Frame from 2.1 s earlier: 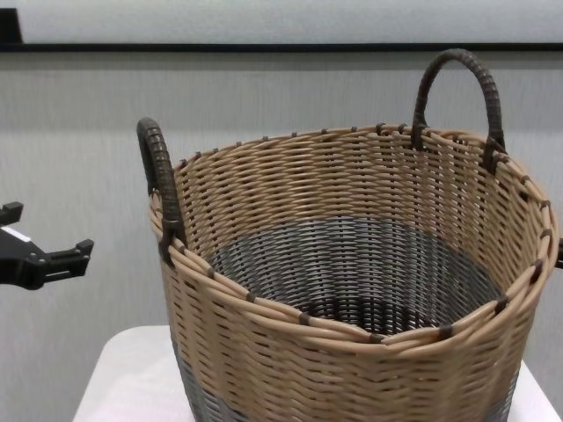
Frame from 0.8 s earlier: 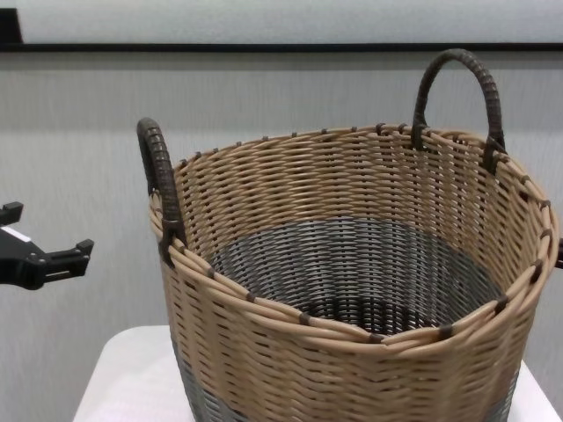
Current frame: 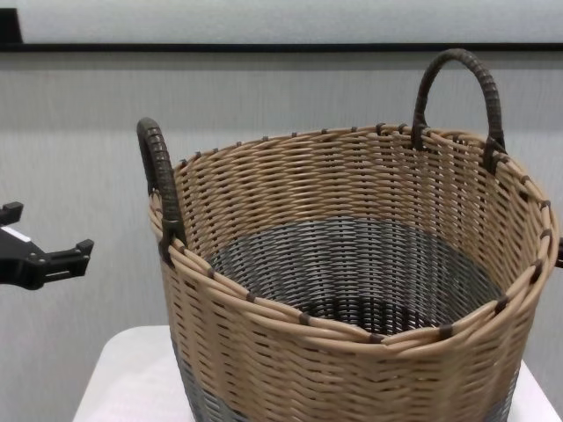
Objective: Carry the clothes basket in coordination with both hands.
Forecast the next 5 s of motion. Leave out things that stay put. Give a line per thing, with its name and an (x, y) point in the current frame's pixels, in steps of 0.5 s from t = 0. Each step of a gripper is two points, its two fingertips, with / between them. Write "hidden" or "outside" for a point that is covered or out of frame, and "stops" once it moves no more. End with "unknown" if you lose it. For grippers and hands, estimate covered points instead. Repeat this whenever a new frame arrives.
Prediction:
robot's left gripper: (23, 193)/(89, 228) (23, 193)/(89, 228) (25, 194)/(90, 229) (36, 192)/(99, 227) (46, 178)/(108, 210) (84, 149)/(144, 177) (143, 127)/(204, 158) (186, 123)/(249, 158) (207, 136)/(270, 170) (219, 116)/(288, 148) (192, 102)/(272, 127)
robot's right gripper: (528, 233)/outside (529, 233)/outside (529, 238)/outside (543, 259)/outside outside outside outside outside (550, 99)/outside (527, 87)/outside (530, 84)/outside

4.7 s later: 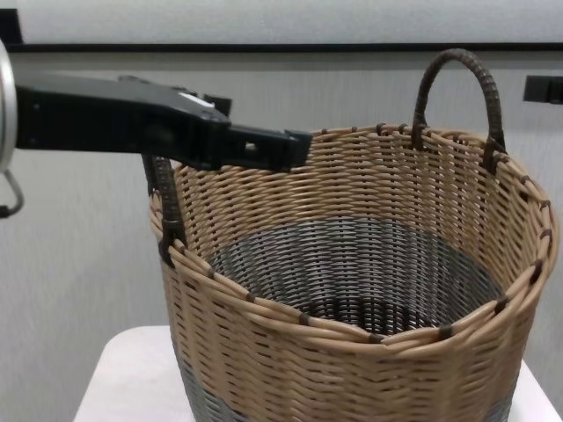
robot's left gripper: (216, 106)/(290, 136) (172, 109)/(253, 132) (141, 126)/(221, 148) (111, 129)/(189, 151) (114, 124)/(189, 142) (123, 127)/(197, 140) (124, 127)/(197, 136) (117, 126)/(190, 134) (111, 128)/(183, 136) (112, 130)/(184, 139) (111, 131)/(183, 141)
robot's right gripper: (526, 85)/outside (532, 82)/outside (534, 78)/outside (528, 85)/outside (511, 94)/(561, 97) (495, 101)/(546, 102) (491, 100)/(544, 98) (482, 95)/(536, 91) (467, 88)/(521, 83) (455, 93)/(509, 89) (438, 98)/(490, 94)

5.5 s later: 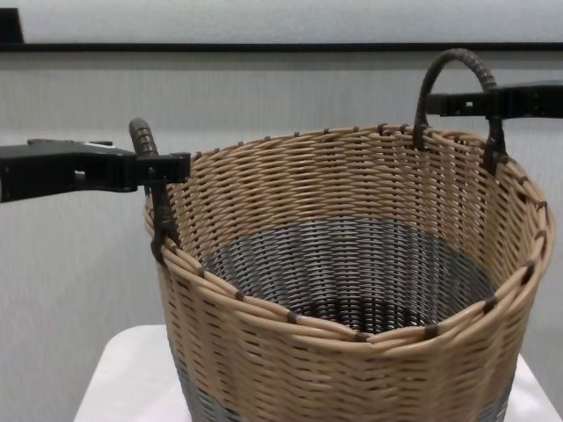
woven clothes basket: (348, 285) (347, 285) (347, 285) (346, 285) (339, 284) (332, 283) (328, 282) (322, 279) (311, 263) (291, 237) (280, 232)
robot's left gripper: (110, 133)/(182, 143) (110, 133)/(181, 144) (110, 133)/(182, 144) (115, 134)/(178, 143) (127, 135)/(165, 141) (135, 137)/(153, 139) (137, 137)/(150, 139) (132, 128)/(145, 130) (112, 89)/(126, 91) (95, 24)/(110, 26) outside
robot's right gripper: (425, 102)/(477, 97) (425, 104)/(477, 98) (426, 103)/(477, 98) (431, 102)/(472, 98) (441, 101)/(464, 98) (453, 100)/(459, 99) (457, 99)/(459, 99) (456, 94)/(458, 94) (451, 51)/(454, 51) outside outside

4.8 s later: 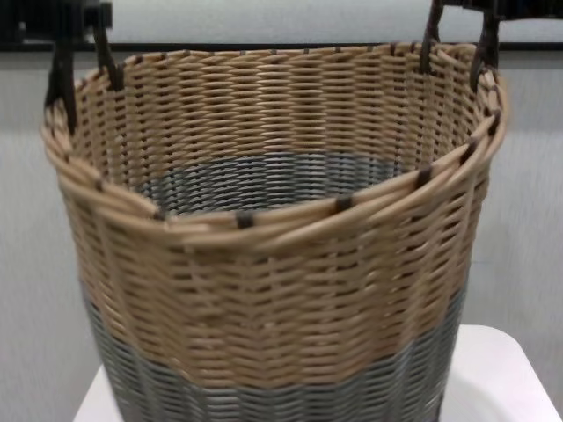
woven clothes basket: (273, 230) (287, 233) (297, 231) stops
robot's right gripper: outside (461, 3)/(463, 3) outside outside outside stops

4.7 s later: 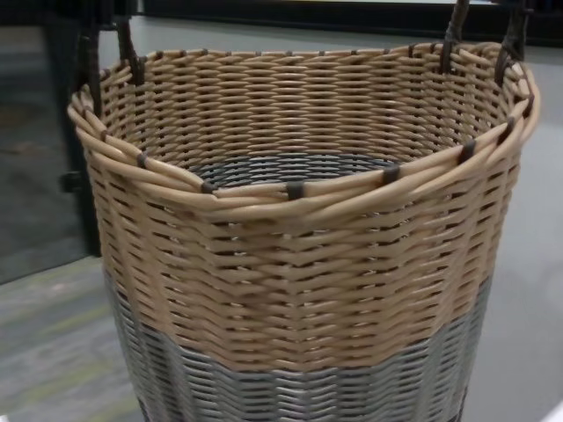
woven clothes basket: (300, 229) (300, 229) (299, 229) (300, 229) (301, 229) (297, 227) (279, 233) (253, 249) (225, 267) (197, 286) (180, 297)
robot's left gripper: outside outside outside outside outside outside outside (35, 38)/(50, 40) (20, 85)/(35, 86) (16, 109)/(31, 110) (8, 109)/(22, 111)
robot's right gripper: outside outside outside outside outside outside outside (409, 26)/(411, 25) (374, 71)/(376, 71) (350, 108)/(352, 107) (332, 120)/(334, 119)

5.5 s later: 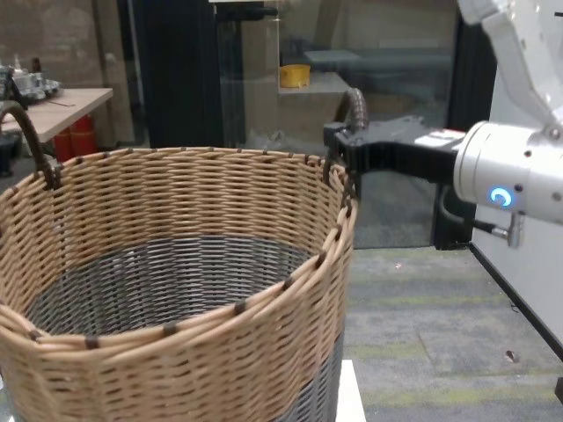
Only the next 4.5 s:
woven clothes basket: (168, 302) (161, 307) (154, 312) (154, 323) (153, 334) (153, 335) (153, 335) (150, 337) (146, 340) (145, 343)
robot's left gripper: outside/(11, 117) outside/(4, 122) outside/(10, 135) outside/(9, 164) outside/(8, 182) outside/(13, 184) outside/(11, 183) outside/(18, 183) outside/(32, 185) outside/(39, 185)
robot's right gripper: (319, 135)/(321, 135) (304, 147)/(306, 146) (294, 150)/(296, 150) (294, 164)/(296, 163) (293, 179)/(295, 178) (291, 183)/(293, 182) (290, 182)/(294, 181) (282, 183)/(297, 178) (271, 186)/(305, 175) (264, 188)/(313, 171)

